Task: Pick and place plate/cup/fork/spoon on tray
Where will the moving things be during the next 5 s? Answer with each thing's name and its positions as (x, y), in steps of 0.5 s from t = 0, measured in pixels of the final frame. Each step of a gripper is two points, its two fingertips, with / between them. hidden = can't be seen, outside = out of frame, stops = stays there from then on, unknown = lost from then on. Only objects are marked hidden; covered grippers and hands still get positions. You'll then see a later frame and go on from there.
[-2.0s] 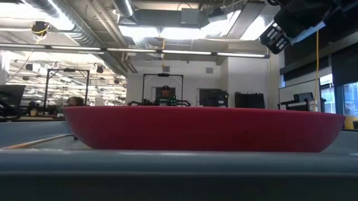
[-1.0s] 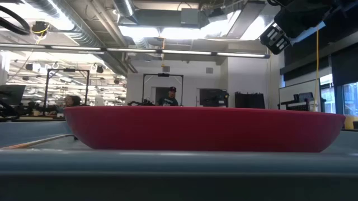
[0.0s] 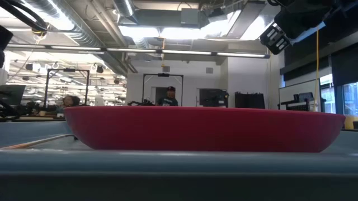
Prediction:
metal fork: hidden hidden hidden hidden hidden (19, 102) (36, 111) (35, 126) (36, 134) stops
robot's left gripper: outside outside outside outside outside outside (53, 110)/(53, 110) (34, 134)/(34, 134) (21, 134)/(24, 134) (16, 133)/(28, 133) (81, 77)/(86, 74)
robot's right gripper: (284, 9)/(279, 15) (285, 9)/(280, 15) (285, 10)/(280, 16) (288, 14)/(283, 20) (289, 16)/(284, 21) (289, 16)/(284, 21) (295, 23)/(289, 28) (296, 24)/(290, 29) (297, 26)/(292, 31) (298, 27)/(293, 32) (311, 40)/(306, 45)

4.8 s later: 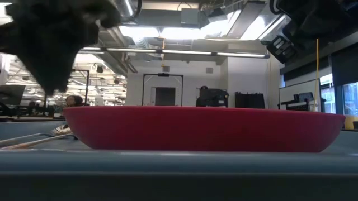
robot's left gripper: (51, 95)/(60, 92) (103, 63)/(107, 63) (113, 62)/(116, 63) (112, 64)/(114, 65) (112, 64)/(114, 65) (113, 63)/(116, 64) (116, 62)/(118, 63) stops
robot's right gripper: (300, 29)/(294, 34) (297, 28)/(292, 33) outside outside outside outside outside outside outside outside outside

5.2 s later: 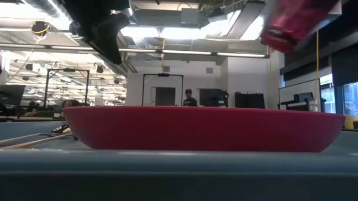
red faceted translucent cup: (296, 17) (288, 54) (280, 91) (272, 102) (270, 103) stops
robot's left gripper: (117, 62)/(119, 63) (115, 64)/(117, 65) (115, 64)/(117, 65) (115, 64)/(117, 65) (115, 64)/(117, 65) (115, 64)/(117, 65) (98, 75)/(99, 76) (33, 75)/(26, 75) (62, 8)/(52, 4) (67, 16)/(59, 9) (85, 35)/(80, 30)
robot's right gripper: (306, 7)/(306, 7) (268, 54)/(268, 54) (273, 76)/(273, 76) (266, 86)/(266, 86) (263, 86)/(262, 86) (262, 82)/(261, 82) (272, 20)/(271, 24) outside outside outside outside

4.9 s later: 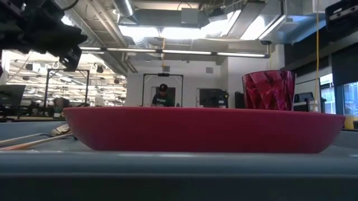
robot's left gripper: (85, 34)/(80, 30) (90, 37)/(86, 32) (93, 38)/(90, 34) (92, 39)/(88, 35) (90, 54)/(86, 51) stops
robot's right gripper: outside outside outside (309, 33)/(304, 36) (295, 41)/(292, 43) stops

